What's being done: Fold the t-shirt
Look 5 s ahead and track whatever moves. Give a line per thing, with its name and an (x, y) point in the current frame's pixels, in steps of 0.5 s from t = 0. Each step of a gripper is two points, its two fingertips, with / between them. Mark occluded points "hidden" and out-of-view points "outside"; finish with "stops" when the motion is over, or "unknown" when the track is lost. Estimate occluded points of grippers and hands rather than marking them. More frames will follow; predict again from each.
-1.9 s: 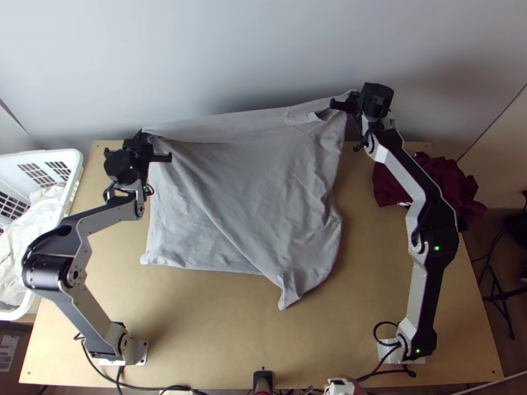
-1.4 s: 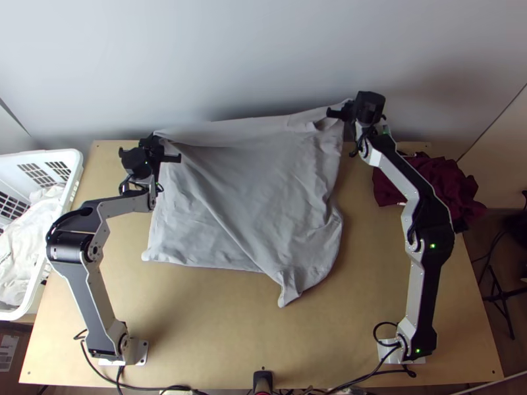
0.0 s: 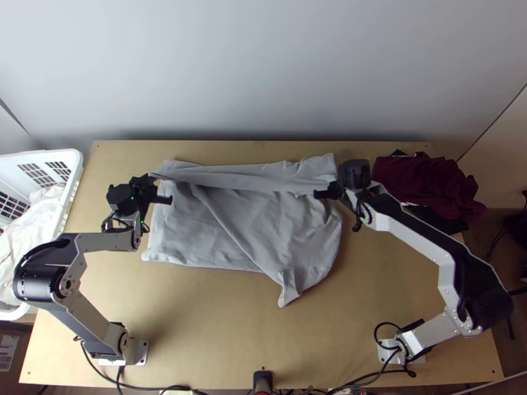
light grey t-shirt: (248, 221) (248, 221) (248, 221) (248, 221) (248, 221) (247, 219) (246, 218) (245, 217) (245, 216) (245, 216) (246, 210)
robot's left gripper: (148, 173)/(152, 174) (128, 178)/(153, 185) (119, 212)/(145, 221) (123, 234)/(148, 243) (126, 233)/(150, 242) (129, 234)/(153, 242) (144, 241)/(145, 241) (144, 240)/(144, 240) (139, 243)/(155, 248) (147, 250)/(159, 254) (155, 239)/(155, 239)
robot's right gripper: (333, 183)/(333, 183) (322, 196)/(350, 192) (327, 247)/(355, 240) (316, 287)/(340, 275) (302, 294)/(324, 283) (291, 296)/(313, 285) (298, 281)/(299, 281) (307, 263)/(307, 262) (307, 258)/(307, 258) (308, 258)/(308, 257) (312, 235)/(312, 234)

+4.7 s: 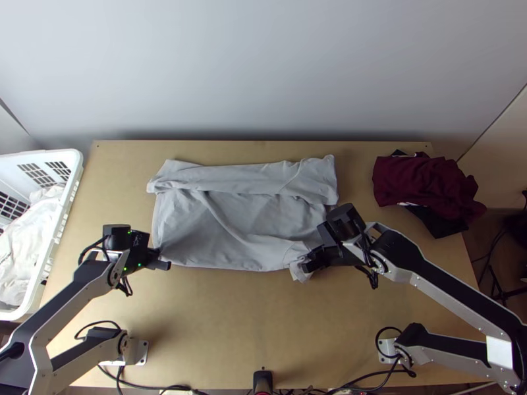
light grey t-shirt: (245, 216) (247, 205) (250, 194) (251, 190) (251, 190) (251, 190) (251, 190) (251, 190) (254, 190) (258, 190) (249, 189)
robot's left gripper: (159, 254)/(159, 255) (151, 219)/(151, 219) (149, 175)/(149, 175) (159, 172)/(159, 172) (160, 182)/(164, 182) (138, 171)/(162, 168) (138, 189)/(158, 183) (153, 188)/(169, 178) (174, 189)/(189, 178) (181, 183)/(182, 182) (174, 173)/(176, 173)
robot's right gripper: (308, 257)/(308, 256) (314, 215)/(314, 215) (322, 175)/(323, 175) (326, 163)/(326, 163) (319, 174)/(321, 174) (318, 166)/(343, 164) (327, 170)/(356, 165) (328, 169)/(358, 165) (331, 178)/(361, 174) (333, 183)/(362, 179) (332, 190)/(361, 187)

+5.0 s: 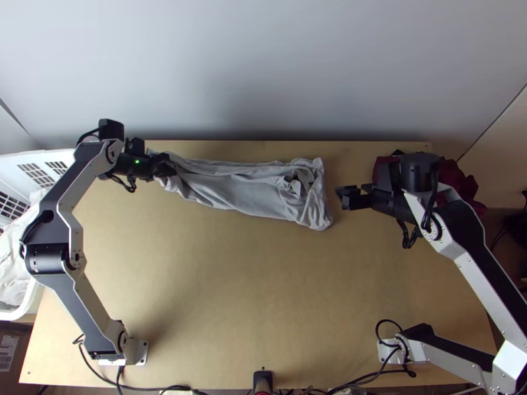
light grey t-shirt: (249, 189) (263, 190) (274, 191) (281, 192) (292, 192) (292, 192) (291, 192) (291, 192) (290, 191) (290, 191) (282, 188)
robot's left gripper: (174, 173)/(176, 173) (209, 173)/(210, 172) (251, 184)/(252, 185) (282, 177)/(284, 177) (313, 194)/(315, 194) (303, 196)/(326, 200) (302, 149)/(329, 150) (251, 162)/(276, 162) (208, 178)/(233, 177) (177, 179)/(203, 177) (163, 195)/(189, 194)
robot's right gripper: (332, 190)/(361, 187) (332, 199)/(360, 196) (330, 214)/(357, 212) (331, 229)/(357, 228) (331, 232)/(356, 232) (331, 234)/(356, 235) (329, 234)/(354, 234) (327, 235)/(351, 235) (320, 227)/(342, 230) (313, 211)/(333, 218) (293, 191)/(312, 198)

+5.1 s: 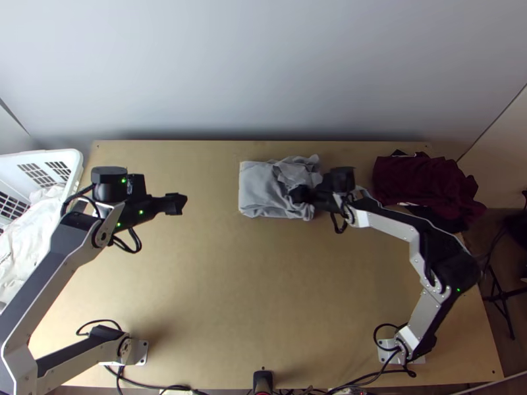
light grey t-shirt: (280, 188) (273, 186) (333, 152) (392, 118) (432, 143) (430, 169) (429, 175) stops
robot's left gripper: (161, 200)/(187, 198) (149, 214)/(175, 211) (146, 227)/(172, 224) (148, 230)/(173, 227) (148, 238)/(173, 235) (145, 240)/(170, 237) (140, 245)/(166, 242) (135, 245)/(160, 242) (119, 245)/(146, 242) (127, 244)/(154, 245) (124, 244)/(151, 246)
robot's right gripper: (288, 193)/(305, 199) (293, 192)/(296, 192) (331, 147)/(334, 147) (398, 100)/(401, 100) (453, 120)/(456, 121) (435, 178)/(438, 179) (426, 193)/(439, 197) (419, 209)/(450, 213) (394, 224)/(425, 225) (374, 228)/(403, 225) (373, 238)/(403, 233)

